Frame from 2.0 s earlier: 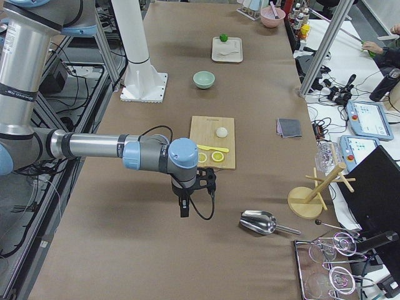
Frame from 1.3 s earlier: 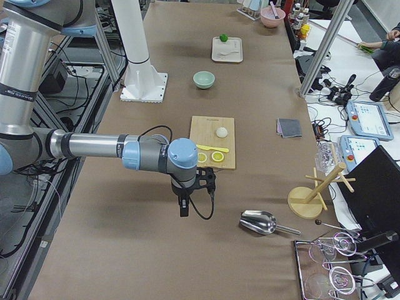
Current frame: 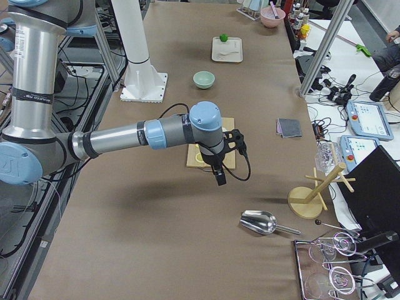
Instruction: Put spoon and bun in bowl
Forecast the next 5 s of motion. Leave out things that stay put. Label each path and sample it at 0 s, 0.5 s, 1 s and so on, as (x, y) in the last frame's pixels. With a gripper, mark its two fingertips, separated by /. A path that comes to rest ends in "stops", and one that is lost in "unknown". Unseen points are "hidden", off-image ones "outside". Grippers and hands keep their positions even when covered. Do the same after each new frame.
robot's left gripper: outside (233, 1)/(230, 6) (231, 23)/(230, 27) (232, 37)/(232, 42) (231, 44)/(232, 48) (231, 46)/(232, 50) (232, 49)/(233, 49) (233, 48)/(233, 48) (232, 47)/(233, 49) (228, 48)/(229, 53) (227, 50)/(227, 55)
robot's right gripper: (214, 162)/(221, 182) (219, 149)/(223, 167) (222, 135)/(222, 151) (222, 127)/(221, 142) stops

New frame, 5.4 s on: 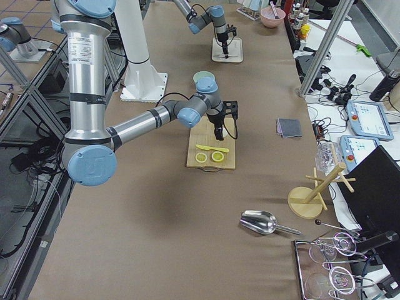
white spoon: (227, 58) (228, 58) (229, 58) (224, 63) (217, 71) (211, 77) stops
robot's left gripper: (227, 52)/(227, 56) (227, 53)/(227, 55) (228, 52)/(228, 53) (224, 60)/(225, 61) (212, 70)/(212, 71) (207, 72)/(208, 73) (207, 65)/(207, 66) (220, 38)/(220, 43) (228, 7)/(224, 13) (227, 2)/(223, 7) (227, 2)/(223, 7)
robot's right gripper: (222, 125)/(221, 140) (221, 125)/(221, 140) (221, 125)/(221, 139) (221, 125)/(221, 139) (221, 124)/(221, 139) (221, 124)/(221, 138) (221, 123)/(221, 137) (222, 122)/(222, 136) (221, 121)/(221, 134) (221, 120)/(220, 131) (220, 127)/(220, 131)

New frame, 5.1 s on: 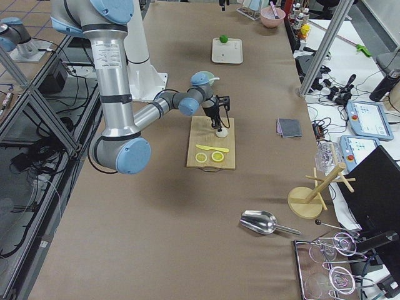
white bun: (222, 132) (222, 122) (214, 98) (205, 73) (204, 74) (204, 79) stops
robot's left gripper: (227, 2)/(223, 7) (227, 2)/(223, 7) (227, 2)/(223, 7) (227, 2)/(223, 8) (226, 2)/(222, 8) (223, 2)/(219, 8) outside/(215, 4) outside outside stops
robot's right gripper: (220, 128)/(220, 131) (220, 122)/(220, 122) (216, 91)/(216, 91) (204, 68)/(204, 69) (202, 61)/(201, 66) (209, 54)/(206, 66) (225, 66)/(224, 79) (233, 97)/(235, 110) (223, 148)/(227, 165) (200, 192)/(204, 213) (190, 202)/(192, 225)

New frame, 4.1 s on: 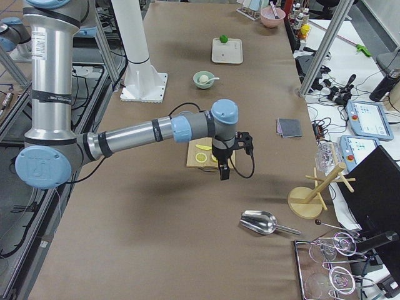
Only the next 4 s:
robot's right gripper: (219, 161)/(223, 179) (196, 196)/(199, 218) (190, 202)/(192, 225) (190, 201)/(192, 224) (190, 201)/(192, 224) (190, 199)/(192, 221) stops

